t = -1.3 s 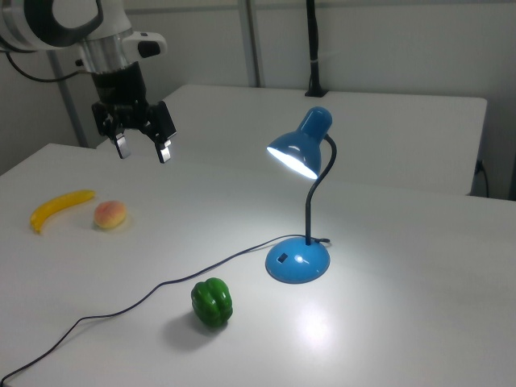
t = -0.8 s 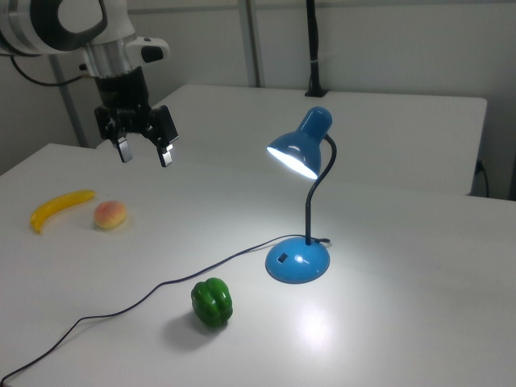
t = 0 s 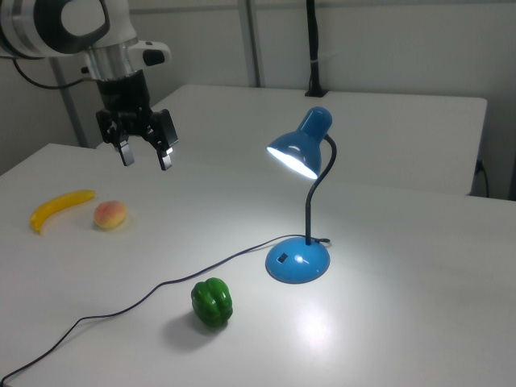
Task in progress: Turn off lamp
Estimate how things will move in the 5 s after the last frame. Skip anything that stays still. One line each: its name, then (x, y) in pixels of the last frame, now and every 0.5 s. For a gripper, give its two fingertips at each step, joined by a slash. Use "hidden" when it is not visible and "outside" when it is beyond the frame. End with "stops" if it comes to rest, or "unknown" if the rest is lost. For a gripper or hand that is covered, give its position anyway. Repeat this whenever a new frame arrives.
gripper: (167, 168)/(132, 164) (154, 172)/(149, 172) (154, 181)/(154, 181) (184, 218)/(184, 218) (211, 247)/(211, 247) (238, 259)/(238, 259) (259, 263)/(258, 262) (273, 258)/(273, 258) (279, 258)/(279, 258) stops

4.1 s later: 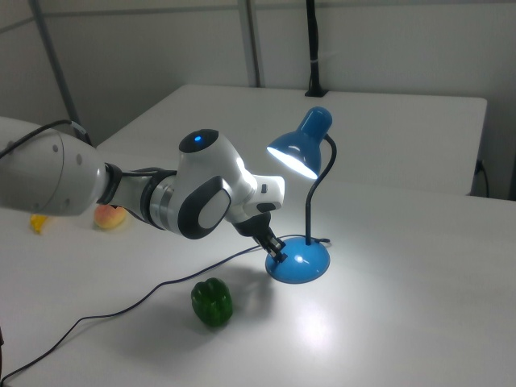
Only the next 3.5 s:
gripper: (279, 258)/(279, 258) (280, 258)/(280, 258) (280, 260)/(280, 260) (268, 271)/(268, 271) (218, 243)/(218, 243) (170, 196)/(169, 196) (144, 170)/(144, 170) (147, 166)/(128, 166)

